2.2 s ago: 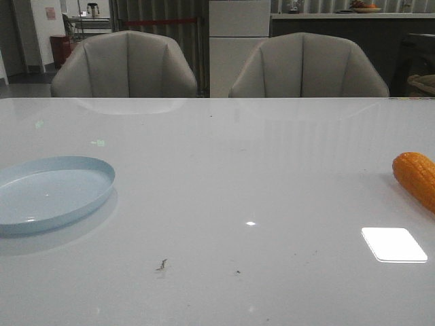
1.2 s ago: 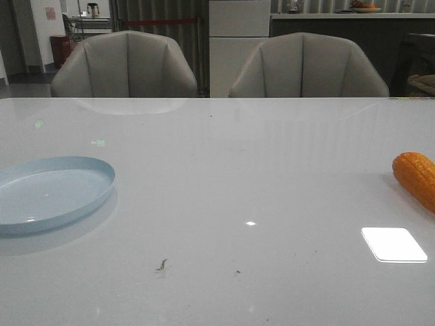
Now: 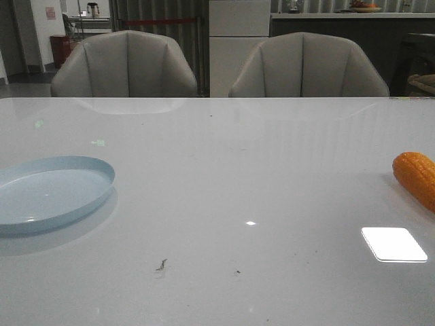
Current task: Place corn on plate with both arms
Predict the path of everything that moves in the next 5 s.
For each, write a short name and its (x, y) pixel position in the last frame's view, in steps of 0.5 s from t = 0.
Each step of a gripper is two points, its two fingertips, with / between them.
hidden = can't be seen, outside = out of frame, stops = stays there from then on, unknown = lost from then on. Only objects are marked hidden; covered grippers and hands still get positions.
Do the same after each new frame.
light blue plate: (42, 194) (42, 194) (42, 194) (42, 194) (42, 194) (42, 194) (42, 194) (57, 168) (116, 143) (209, 160) (236, 197)
robot's left gripper: outside outside outside outside outside outside outside outside (52, 116)/(60, 114) (168, 152)/(175, 150) (172, 191)/(180, 190)

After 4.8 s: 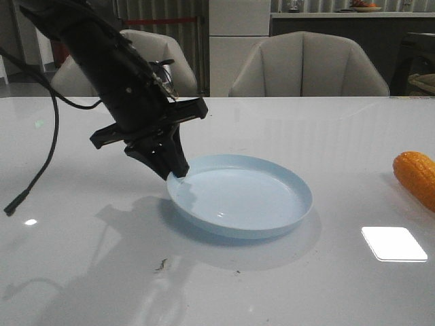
light blue plate: (240, 196) (229, 199) stops
orange corn cob: (425, 181) (425, 181) (425, 181) (425, 181) (425, 181) (425, 181) (425, 181) (425, 181) (429, 183) (406, 132) (303, 90)
robot's left gripper: (180, 184)/(187, 182) (164, 172)/(189, 171) (141, 32)/(170, 28) outside outside outside outside outside stops
robot's right gripper: outside outside outside outside outside outside (415, 113)/outside (399, 165)/outside (404, 187)/outside (380, 136)/(415, 135) (275, 88)/(305, 85)

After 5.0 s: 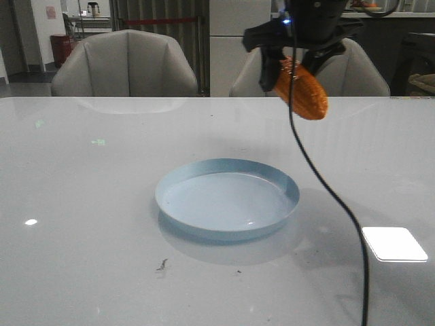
orange corn cob: (300, 88) (261, 153) (245, 177) (240, 170) (234, 177) stops
robot's right gripper: (271, 90)/(301, 86) (212, 158)/(242, 150) (213, 191)/(243, 181) (205, 158)/(238, 150) (211, 134)/(247, 124) outside outside outside outside stops

